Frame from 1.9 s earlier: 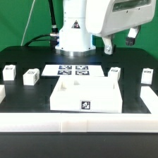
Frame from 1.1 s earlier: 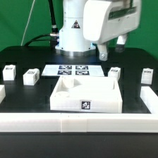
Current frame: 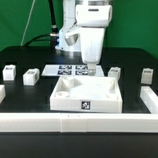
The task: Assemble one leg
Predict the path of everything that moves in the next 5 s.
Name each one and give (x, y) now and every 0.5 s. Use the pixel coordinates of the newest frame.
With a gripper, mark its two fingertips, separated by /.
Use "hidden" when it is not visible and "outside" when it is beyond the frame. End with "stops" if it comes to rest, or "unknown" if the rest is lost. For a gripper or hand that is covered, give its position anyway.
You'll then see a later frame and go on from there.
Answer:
white square tabletop: (86, 95) (86, 95) (86, 95) (86, 95) (87, 94) (94, 96) (105, 99) (115, 101) (117, 102) stops
gripper: (92, 75)/(92, 66) (93, 77)/(91, 69) (94, 83)/(93, 74) (94, 86)/(93, 79) (94, 83)/(94, 82) (94, 83)/(94, 82) (106, 88)/(106, 88) (114, 91)/(114, 90) (116, 91)/(116, 90) (117, 94)/(114, 88) (117, 96)/(113, 86)

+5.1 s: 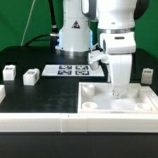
gripper: (117, 96)/(113, 86) (120, 80)/(119, 73) (117, 79)/(122, 73) (119, 76)/(137, 71) (136, 72)/outside (136, 71)/outside (135, 71)/(157, 72) (132, 70)/(155, 71) (136, 74)/outside (136, 75)/(157, 75) (137, 76)/(153, 76)

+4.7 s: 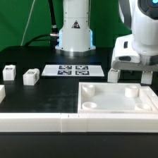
white table leg with tags: (147, 76) (146, 76) (145, 74) (143, 64) (141, 61) (129, 57) (127, 59) (133, 65) (137, 67) (138, 70) (140, 80)
gripper: (135, 75)/(156, 76) (141, 76)/(150, 76) (141, 76)/(150, 76) (137, 59)/(147, 59) (140, 62)/(150, 62) (123, 55)/(134, 54) (121, 51)/(133, 49) (128, 61)/(140, 60) (131, 61)/(142, 60) (133, 64)/(146, 63) (137, 72)/(150, 70)

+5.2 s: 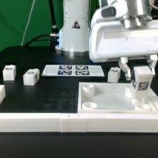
white table leg with tags: (141, 84) (146, 86) (145, 83) (146, 88) stops
gripper: (135, 78)/(148, 77) (138, 81)/(151, 79) (137, 74)/(150, 73) (141, 81)/(155, 79) (140, 83)/(153, 82) (137, 83)/(150, 82) (130, 85)/(157, 83) (132, 81)/outside (133, 76)/outside (131, 79)/outside (126, 82)/(156, 76)

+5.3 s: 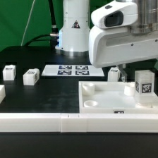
gripper: (127, 82)/(155, 77) (134, 80)/(148, 78) (138, 79)/(152, 80) (140, 78)/(150, 82) (136, 75)/(157, 85) (129, 78)/outside (127, 82)/outside (130, 83)/(153, 79) (134, 82)/(148, 81) (134, 81)/(148, 83) (138, 81)/(148, 85)

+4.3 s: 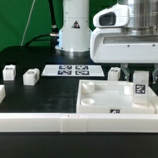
white square tabletop: (115, 99) (116, 99) (117, 100) (117, 100) (117, 100) (117, 100) (117, 100) (118, 100) (118, 100) (118, 101) (118, 101)
white table leg with tags: (141, 88) (142, 89) (144, 89) (145, 89) (145, 89) (145, 89) (145, 89) (145, 89) (145, 90) (146, 91) (146, 91)
gripper: (134, 82)/(148, 82) (137, 81)/(148, 84) (139, 81)/(147, 85) (137, 79)/(152, 87) (135, 78)/outside (132, 81)/outside (135, 82)/outside (138, 82)/(153, 82) (137, 81)/(151, 84) (140, 82)/(148, 85) (143, 82)/(147, 86)

